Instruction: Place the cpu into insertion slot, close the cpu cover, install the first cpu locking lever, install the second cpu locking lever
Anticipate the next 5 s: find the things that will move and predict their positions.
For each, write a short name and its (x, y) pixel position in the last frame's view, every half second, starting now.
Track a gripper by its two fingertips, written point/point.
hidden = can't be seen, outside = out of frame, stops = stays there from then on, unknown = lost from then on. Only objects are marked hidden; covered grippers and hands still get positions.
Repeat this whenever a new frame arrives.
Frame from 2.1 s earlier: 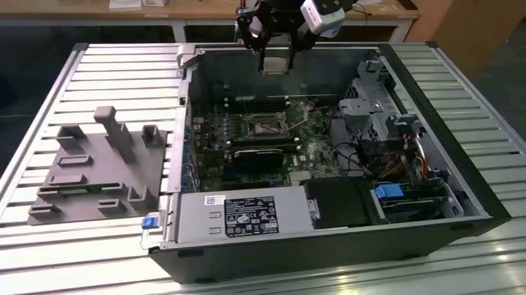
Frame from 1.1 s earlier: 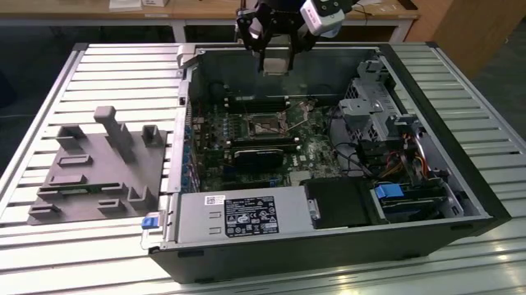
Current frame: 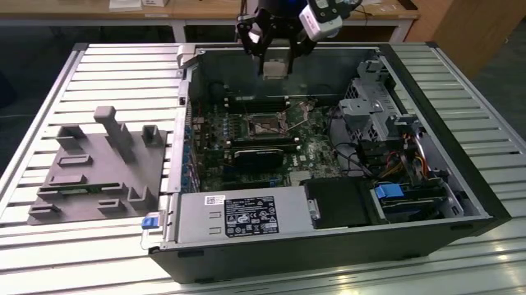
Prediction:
silver cpu chip: (275, 70) (274, 73) (274, 77) (274, 80) (273, 82) (273, 84) (273, 86) stops
gripper: (286, 77)/(263, 77) (285, 81)/(262, 81) (285, 84)/(262, 84) (284, 87)/(262, 87) (284, 90)/(262, 90) (283, 92)/(262, 92) (283, 93)/(262, 93) stops

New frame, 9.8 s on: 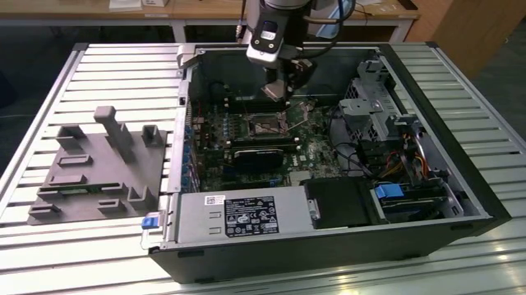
silver cpu chip: (276, 90) (277, 91) (277, 91) (277, 92) (277, 93) (277, 95) (277, 97) (277, 100) stops
gripper: (287, 102)/(273, 89) (287, 102)/(274, 89) (287, 103)/(275, 89) (286, 104)/(277, 90) (285, 106)/(278, 91) (285, 108)/(279, 93) (284, 110)/(280, 95) (283, 113)/(279, 97) stops

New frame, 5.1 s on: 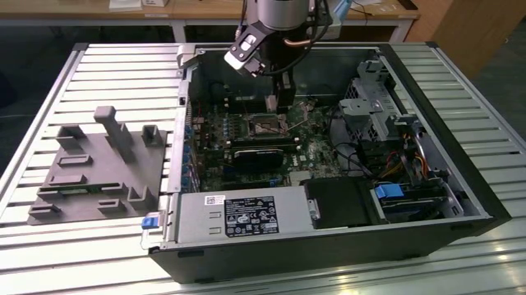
silver cpu chip: (277, 102) (277, 104) (277, 105) (277, 106) (277, 106) (277, 107) (277, 107) (276, 109) (276, 111) stops
gripper: (282, 117)/(279, 101) (282, 118)/(279, 102) (281, 119)/(278, 103) (281, 119)/(278, 104) (281, 120)/(278, 105) (281, 121)/(278, 105) (281, 121)/(278, 106) (281, 123)/(278, 107) (280, 125)/(277, 109) stops

